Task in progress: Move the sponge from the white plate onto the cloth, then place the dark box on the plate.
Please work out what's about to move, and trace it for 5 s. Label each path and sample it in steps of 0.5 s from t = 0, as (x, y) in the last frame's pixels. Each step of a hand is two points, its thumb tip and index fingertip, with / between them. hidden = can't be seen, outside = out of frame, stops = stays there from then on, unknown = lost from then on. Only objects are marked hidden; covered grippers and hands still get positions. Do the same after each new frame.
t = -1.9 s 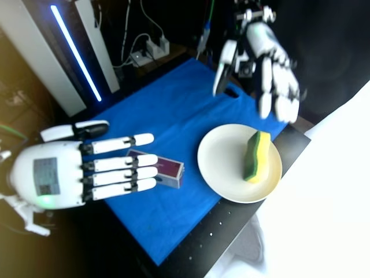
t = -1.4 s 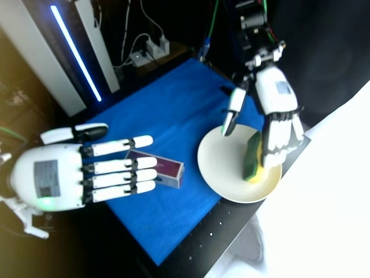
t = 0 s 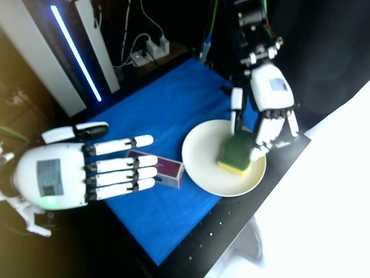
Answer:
green and yellow sponge: (238, 152) (237, 153) (237, 153) (236, 148) (235, 141) (191, 104) (175, 95) stops
left robot hand: (108, 127)/(152, 139) (108, 129)/(152, 139) (109, 131)/(153, 138) (110, 131)/(152, 138) (109, 131)/(151, 139) (110, 130)/(152, 137) (112, 130)/(154, 137) (110, 118)/(154, 127) (115, 119)/(165, 131) (134, 125)/(186, 149) (137, 138)/(185, 154)
right robot hand: (234, 133)/(253, 159) (229, 133)/(250, 163) (225, 132)/(248, 166) (223, 128)/(244, 157) (225, 122)/(239, 140) (188, 84)/(194, 94) (179, 81)/(180, 89) (171, 72)/(188, 101) (177, 63)/(211, 82) (181, 68)/(216, 85) (181, 69)/(213, 86)

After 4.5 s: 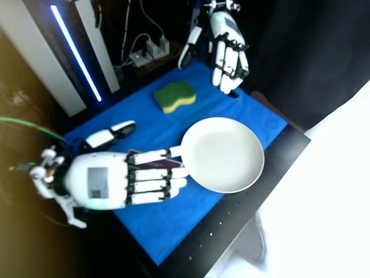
grey and maroon box: (155, 169) (154, 170) (154, 171) (144, 166) (135, 160) (135, 154) (177, 134) (213, 132) (215, 144) (215, 147) (215, 147)
left robot hand: (134, 125)/(186, 149) (137, 138)/(185, 154) (139, 151)/(184, 159) (134, 151)/(168, 154) (128, 152)/(151, 149) (128, 144)/(148, 139) (172, 120)/(196, 111) (207, 110)/(244, 108) (204, 112)/(263, 125) (146, 80)/(211, 79) (72, 76)/(100, 86)
right robot hand: (181, 68)/(216, 85) (181, 69)/(213, 86) (180, 71)/(211, 88) (179, 71)/(210, 89) (178, 72)/(208, 90) (178, 72)/(208, 91) (178, 72)/(209, 91) (178, 71)/(209, 90) (178, 71)/(208, 90) (179, 56)/(223, 67) (179, 27)/(239, 17)

